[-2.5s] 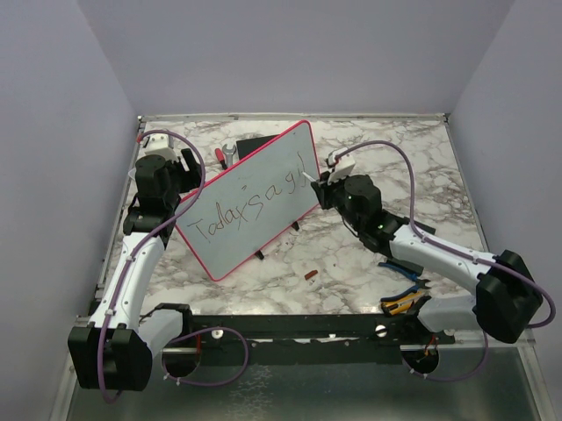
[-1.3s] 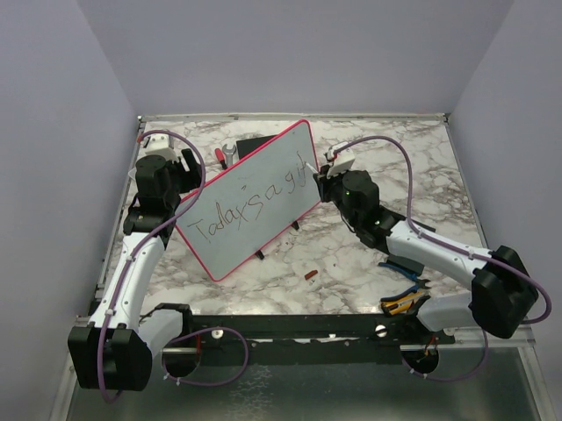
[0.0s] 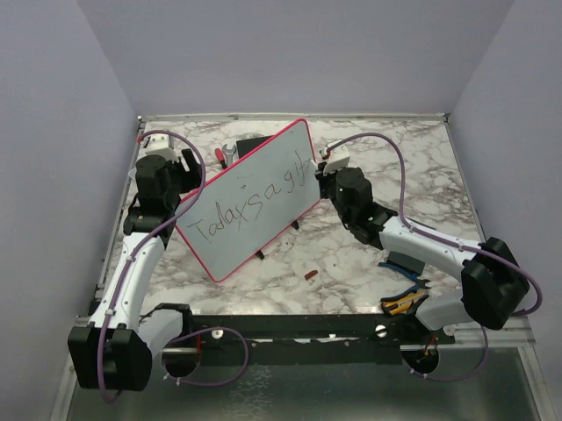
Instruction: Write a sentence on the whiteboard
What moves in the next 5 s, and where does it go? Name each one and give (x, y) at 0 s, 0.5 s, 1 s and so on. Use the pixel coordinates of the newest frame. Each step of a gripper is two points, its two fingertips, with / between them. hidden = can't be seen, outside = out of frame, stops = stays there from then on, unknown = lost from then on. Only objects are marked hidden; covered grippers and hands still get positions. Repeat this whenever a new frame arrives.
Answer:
white marker pen: (322, 171) (324, 167) (321, 165) (321, 167) (321, 183) (324, 183) (326, 183) (325, 185) (325, 187) (328, 186) (338, 184)
robot's right gripper: (319, 170)/(321, 169) (323, 164)/(324, 163) (319, 163)/(320, 162) (316, 166)/(318, 165) (316, 183)/(318, 182) (320, 185)/(321, 185) (324, 179)/(326, 179) (323, 183)/(324, 182) (322, 186)/(323, 185) (322, 186)/(323, 186) (330, 181)/(331, 180)

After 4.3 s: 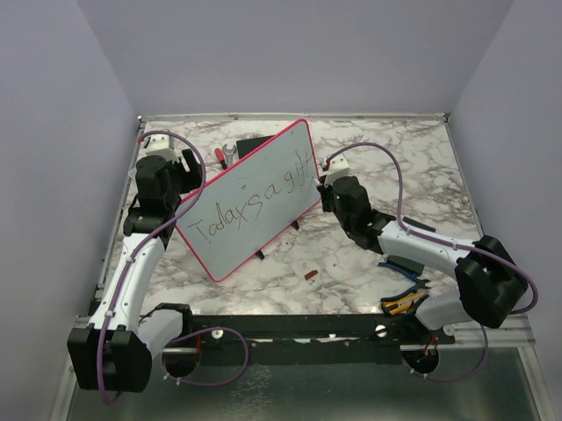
white marker pen: (325, 188) (334, 184) (344, 185) (354, 185) (360, 186) (371, 189) (376, 191) (378, 191) (380, 191) (380, 190) (376, 194)
robot's left gripper: (176, 169)/(200, 165) (175, 169)/(201, 165) (165, 168)/(196, 162) (146, 162)/(180, 152) (178, 105)/(212, 107) (318, 194)/(340, 218) (308, 250)/(325, 271) (307, 264)/(321, 281) (307, 276)/(315, 286) (307, 276)/(314, 285) (311, 273)/(311, 273)
robot's right gripper: (321, 187)/(323, 186) (327, 180)/(329, 180) (340, 179)/(342, 179) (350, 180)/(352, 180) (358, 182)/(360, 182) (370, 188)/(372, 188) (375, 188)/(377, 188) stops

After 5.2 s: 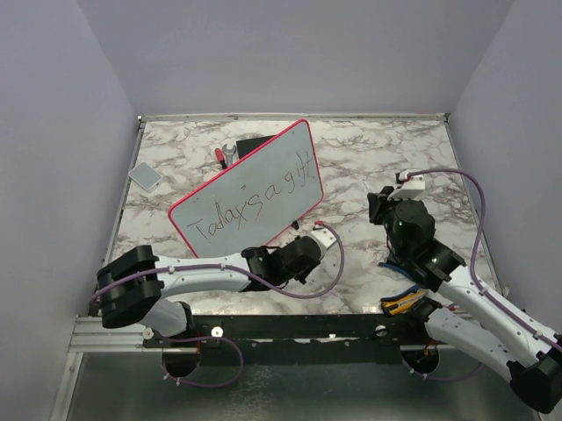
white marker pen: (373, 196) (357, 213) (342, 229) (333, 239) (328, 248) (327, 249) (325, 251) (323, 254) (321, 257) stops
robot's left gripper: (310, 261)/(310, 261) (298, 240)/(298, 240) (296, 259)/(296, 259) (296, 259)/(296, 259) (296, 259)/(296, 259) (296, 259)/(296, 259) (296, 260)/(296, 260) (296, 265)/(296, 265) stops
robot's right gripper: (372, 193)/(374, 193) (373, 200)/(375, 200) (344, 228)/(344, 228) (336, 244)/(336, 244) (333, 247)/(334, 247) (333, 248)/(333, 247) (332, 249)/(332, 249) (330, 253)/(330, 253) (329, 256)/(329, 256) (328, 255)/(328, 255) (325, 259)/(325, 259)

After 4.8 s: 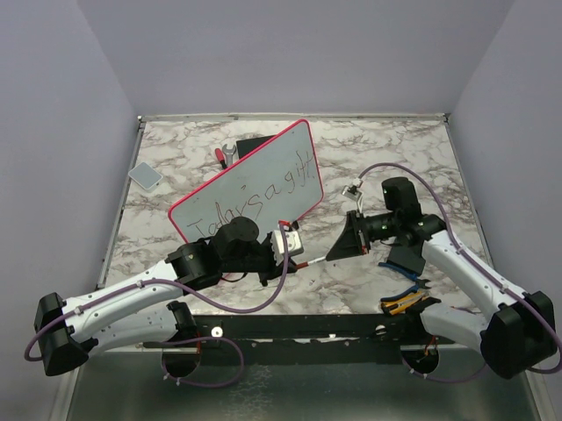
white marker pen: (321, 259) (318, 260) (315, 261) (309, 262) (301, 267) (297, 264) (304, 261) (311, 259) (313, 261) stops
red marker cap: (301, 266) (300, 266) (298, 266) (292, 268) (284, 275) (279, 272) (287, 268) (294, 265) stops
robot's left gripper: (297, 268)/(297, 268) (296, 270)/(296, 270) (295, 269)/(295, 269) (288, 270)/(288, 270) (281, 276)/(281, 276) (276, 274)/(277, 276) (280, 234)/(296, 260) (273, 226)/(293, 251) (276, 216)/(298, 239) (287, 161)/(316, 181) (211, 112)/(247, 115)
robot's right gripper: (327, 258)/(327, 257) (323, 260)/(323, 260) (316, 260)/(316, 260) (309, 263)/(309, 263) (300, 269)/(300, 268) (295, 266)/(295, 266) (305, 257)/(306, 257) (310, 257)/(316, 256) (313, 250)/(335, 249) (343, 203)/(370, 206) (363, 174)/(393, 177)

